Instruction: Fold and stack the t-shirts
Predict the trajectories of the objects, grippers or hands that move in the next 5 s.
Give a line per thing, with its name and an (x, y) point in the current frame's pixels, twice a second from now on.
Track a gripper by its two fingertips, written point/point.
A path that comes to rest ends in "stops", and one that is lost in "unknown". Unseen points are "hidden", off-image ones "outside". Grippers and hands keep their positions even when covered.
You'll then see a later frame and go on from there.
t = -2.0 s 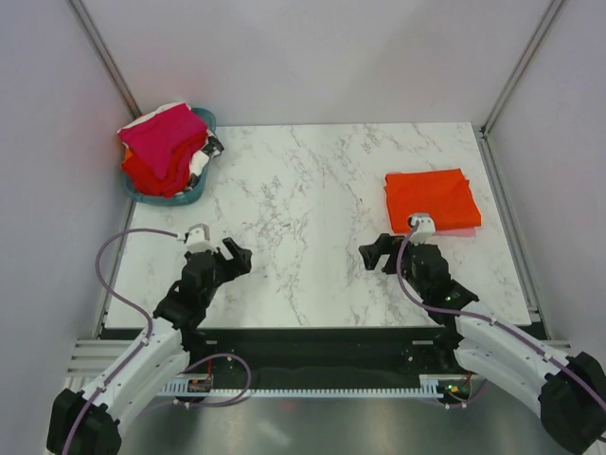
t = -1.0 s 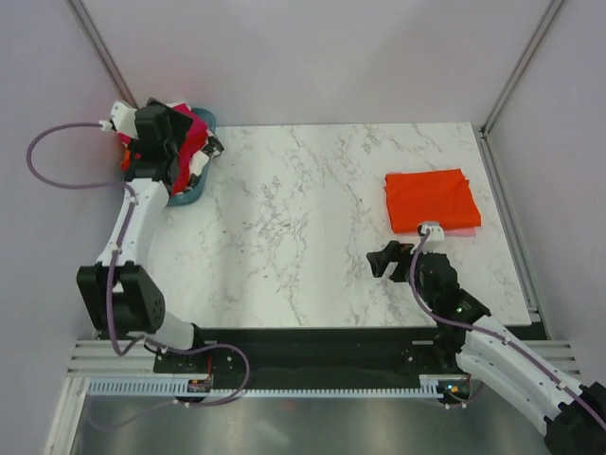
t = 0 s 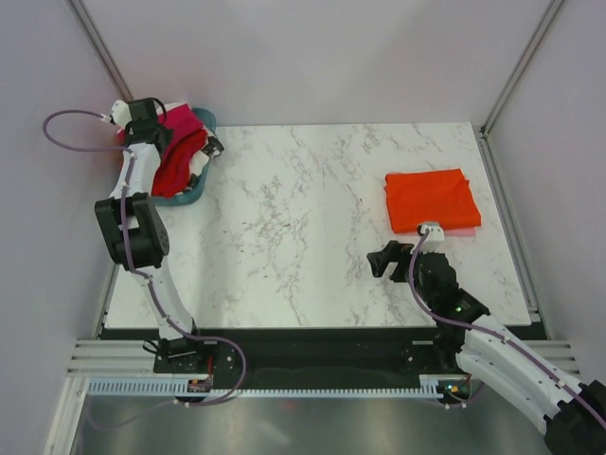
magenta t-shirt: (163, 134) (189, 149) (283, 276) (296, 308) (291, 310) (298, 300) (322, 278) (323, 277) (323, 277) (320, 276) (302, 270)
robot's left gripper: (165, 138)/(165, 138) (188, 98)/(188, 98) (260, 230)/(270, 213) (250, 255)/(269, 243) (246, 258)/(266, 251) (249, 271)/(269, 264) (259, 277)/(276, 271) (261, 300)/(275, 296) (271, 301)/(278, 299) (274, 284)/(274, 284) (249, 232)/(249, 232)
robot's right gripper: (368, 255)/(394, 255) (367, 257)/(393, 257) (372, 252)/(397, 253) (358, 266)/(373, 263) (330, 300)/(339, 297) (334, 231)/(334, 231) (356, 225)/(377, 229) (362, 236)/(383, 237) (363, 239)/(384, 240) (366, 253)/(389, 255) (359, 268)/(372, 269)

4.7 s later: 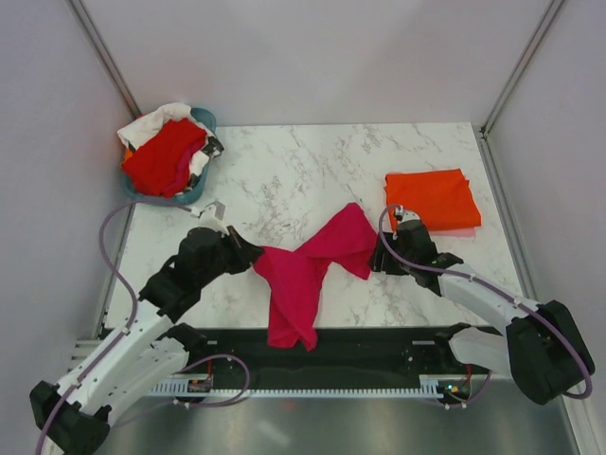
magenta t-shirt: (312, 272) (293, 268) (283, 265) (290, 252) (299, 229) (290, 216) (269, 250) (275, 269) (275, 270) (280, 258) (286, 246)
robot's left gripper: (262, 250)/(262, 250) (246, 226)/(246, 226) (248, 226)/(248, 226) (243, 233)/(243, 233) (182, 176)/(182, 176) (127, 164)/(127, 164) (186, 179)/(186, 179) (202, 195)/(202, 195) (208, 207)/(208, 207) (201, 218)/(201, 218) (202, 223)/(202, 223)
robot's right gripper: (367, 263)/(383, 264) (351, 271)/(366, 272) (340, 265)/(345, 266) (369, 207)/(369, 207) (394, 186)/(394, 186) (399, 173)/(399, 173) (363, 221)/(379, 224) (340, 292)/(352, 287) (345, 294)/(345, 294) (338, 255)/(338, 255) (348, 240)/(352, 240)

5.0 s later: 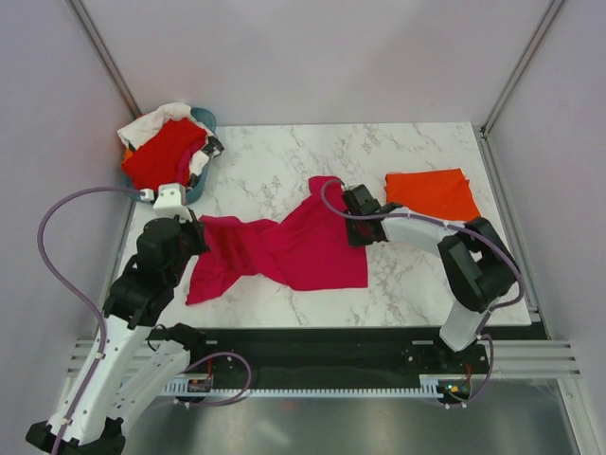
magenta t-shirt: (286, 246) (286, 246) (286, 246) (286, 246) (280, 241) (266, 215) (243, 172) (306, 237) (311, 199) (284, 96) (300, 147)
robot's left gripper: (202, 223)/(202, 223) (202, 222)/(202, 222) (202, 222)/(202, 222) (202, 222)/(202, 222) (210, 222)/(210, 222) (208, 152)/(208, 152) (77, 124)/(77, 124) (74, 113)/(74, 113) (239, 104)/(239, 104) outside (234, 169)/(234, 169)
robot's right gripper: (351, 243)/(355, 243) (365, 274)/(379, 272) (357, 287)/(369, 284) (360, 283)/(364, 282) (359, 263)/(359, 263) (352, 144)/(352, 144) (411, 115)/(411, 115) (481, 100)/(481, 100) (386, 111)/(386, 111) (396, 49)/(396, 49) (367, 172)/(367, 172)

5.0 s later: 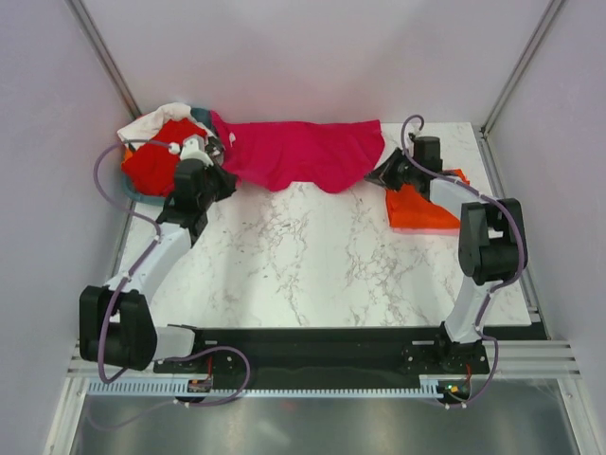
magenta t-shirt: (302, 154) (301, 161) (301, 167) (302, 174) (302, 185) (302, 194) (301, 197) (301, 199) (298, 198) (303, 194) (302, 193)
folded orange t-shirt: (431, 199) (432, 200) (435, 200) (440, 200) (443, 200) (443, 201) (444, 202) (444, 202) (446, 202) (454, 199) (459, 198)
folded light pink t-shirt: (432, 209) (432, 208) (435, 207) (440, 207) (441, 207) (442, 207) (443, 207) (443, 207) (445, 207) (454, 206) (458, 206)
robot's left gripper: (234, 175)/(234, 175) (242, 210)/(242, 210) (239, 213)/(239, 213) (232, 213)/(232, 213) (219, 234)/(219, 234) (213, 248)/(213, 248) (214, 252)/(214, 252) (211, 255)/(211, 255) (221, 250)/(221, 250) (235, 245)/(235, 245) (238, 241)/(238, 241)
robot's right gripper: (366, 178)/(366, 178) (374, 217)/(374, 217) (389, 212)/(389, 212) (391, 214)/(391, 214) (394, 235)/(394, 235) (412, 248)/(412, 248) (401, 254)/(401, 254) (405, 254)/(405, 254) (397, 226)/(397, 226) (408, 208)/(408, 208) (417, 207)/(417, 207)

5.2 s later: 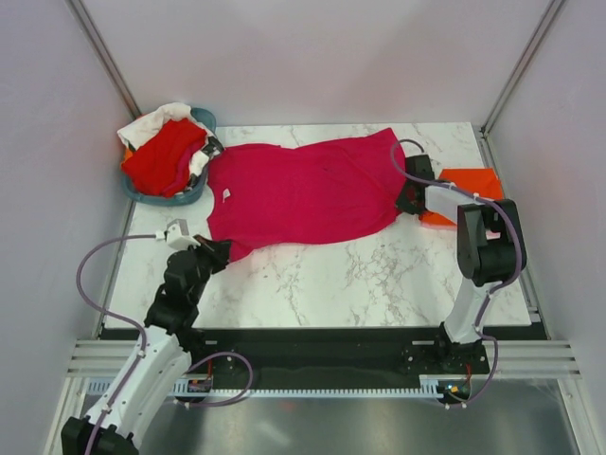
magenta t-shirt: (301, 192) (307, 196) (310, 204) (309, 204) (310, 200) (311, 194) (310, 190) stops
robot's left gripper: (228, 240)/(228, 240) (211, 239)/(211, 239) (218, 253)/(218, 253) (225, 245)/(225, 245) (224, 217)/(224, 217) (219, 190)/(219, 190) (218, 172)/(218, 172) (222, 164)/(222, 164) (220, 159)/(220, 159) (215, 160)/(215, 160) (218, 164)/(218, 164)
robot's right gripper: (402, 209)/(402, 209) (403, 246)/(403, 246) (419, 255)/(419, 255) (411, 244)/(411, 244) (406, 221)/(406, 221) (413, 213)/(413, 213) (412, 198)/(412, 198) (413, 192)/(413, 192) (410, 190)/(410, 190) stops

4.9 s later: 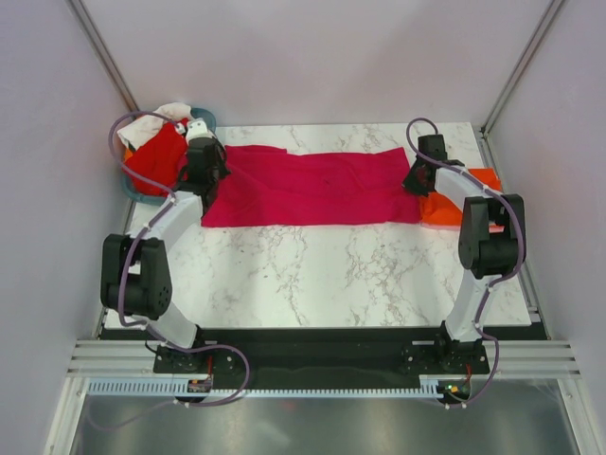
robot's left gripper: (217, 163)/(217, 163) (225, 160)/(225, 160) (225, 162)/(225, 162) (221, 169)/(221, 169) (218, 166)/(218, 166) (216, 167)/(226, 164) (205, 170)/(226, 162) (221, 230)/(232, 219) (228, 238)/(233, 226) (224, 228)/(227, 220) (226, 223)/(226, 222)
robot's right gripper: (407, 190)/(407, 190) (409, 186)/(409, 186) (412, 187)/(412, 187) (413, 189)/(413, 189) (417, 189)/(417, 189) (409, 181)/(417, 187) (410, 172)/(417, 177) (399, 215)/(404, 220) (403, 220)/(408, 224) stops

